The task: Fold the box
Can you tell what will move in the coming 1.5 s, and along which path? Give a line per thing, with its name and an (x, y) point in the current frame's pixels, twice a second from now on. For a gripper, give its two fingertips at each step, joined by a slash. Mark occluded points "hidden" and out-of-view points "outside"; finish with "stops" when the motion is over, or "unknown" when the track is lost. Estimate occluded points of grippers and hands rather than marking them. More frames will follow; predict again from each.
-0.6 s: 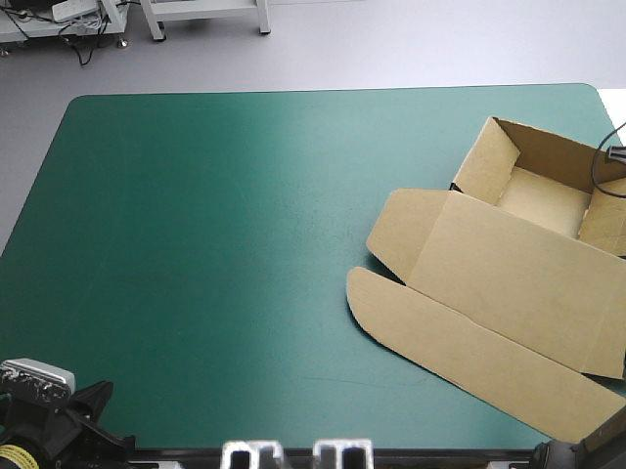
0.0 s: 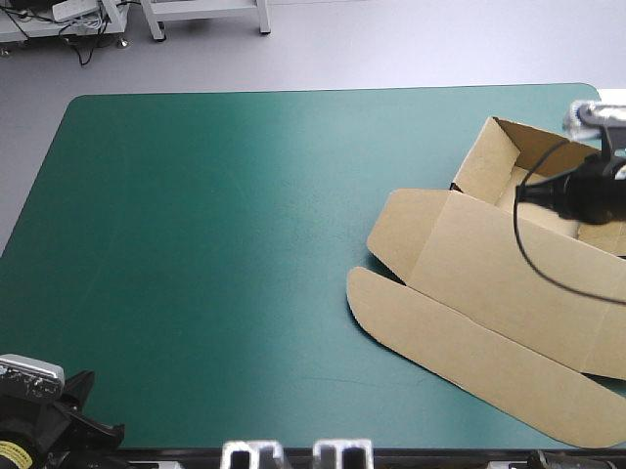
left gripper: (91, 373)/(122, 429) (109, 373)/(138, 424) (115, 372)/(143, 422) (114, 371)/(143, 421)
right gripper: (518, 192)/(588, 160) (509, 333)/(556, 307) (501, 390)/(538, 365) (498, 392)/(534, 366)

